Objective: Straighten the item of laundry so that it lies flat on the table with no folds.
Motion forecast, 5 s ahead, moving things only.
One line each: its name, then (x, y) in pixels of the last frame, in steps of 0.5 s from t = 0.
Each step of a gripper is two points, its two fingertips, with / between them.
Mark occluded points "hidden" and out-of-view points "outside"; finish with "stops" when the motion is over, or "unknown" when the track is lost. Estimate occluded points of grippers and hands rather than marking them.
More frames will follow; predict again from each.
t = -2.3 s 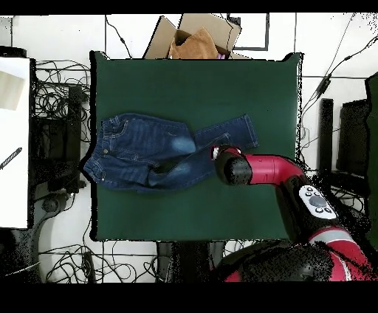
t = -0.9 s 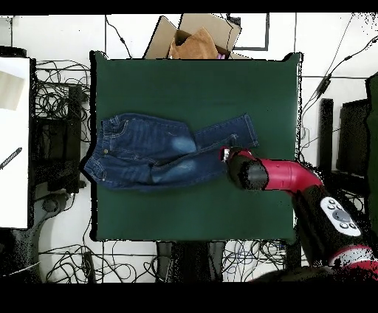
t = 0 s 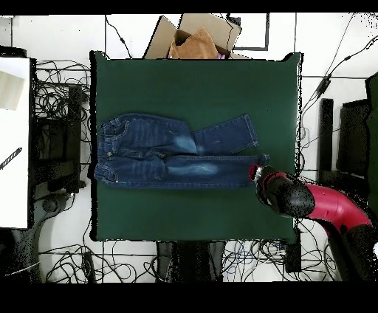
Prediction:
gripper: (259, 164)/(259, 164) (265, 172)/(265, 172) (267, 175)/(269, 176) (265, 174)/(275, 176) (261, 172)/(272, 174) (243, 155)/(254, 155) (234, 145)/(245, 145) (235, 142)/(246, 141) (238, 143)/(250, 141) (245, 139)/(256, 137) (239, 130)/(250, 129)

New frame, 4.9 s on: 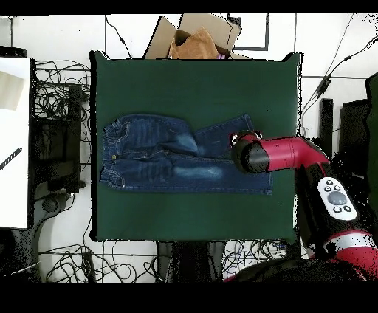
blue jeans: (180, 155) (180, 155) (180, 155) (180, 155) (180, 155) (180, 154) (180, 154) (181, 152) (182, 150) (185, 149) (187, 148)
gripper: (240, 131)/(251, 129) (234, 128)/(245, 127) (235, 126)/(246, 125) (240, 121)/(240, 121) (240, 121)/(240, 121) (240, 121)/(240, 121) (243, 119)/(243, 119) (251, 112)/(251, 112) (259, 109)/(259, 109) (265, 107)/(265, 107) (269, 105)/(269, 105)

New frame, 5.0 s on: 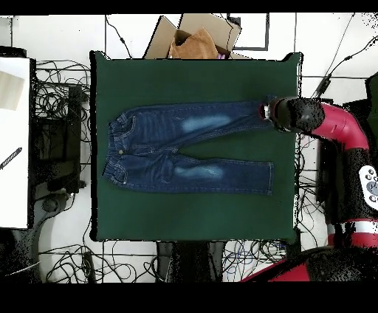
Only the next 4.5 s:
gripper: (269, 105)/(269, 105) (266, 104)/(277, 101) (270, 102)/(281, 99) (281, 91)/(293, 88) (279, 81)/(293, 77) (275, 83)/(288, 78) (273, 86)/(286, 81) (267, 90)/(280, 85) (265, 92)/(277, 87) (266, 90)/(279, 85)

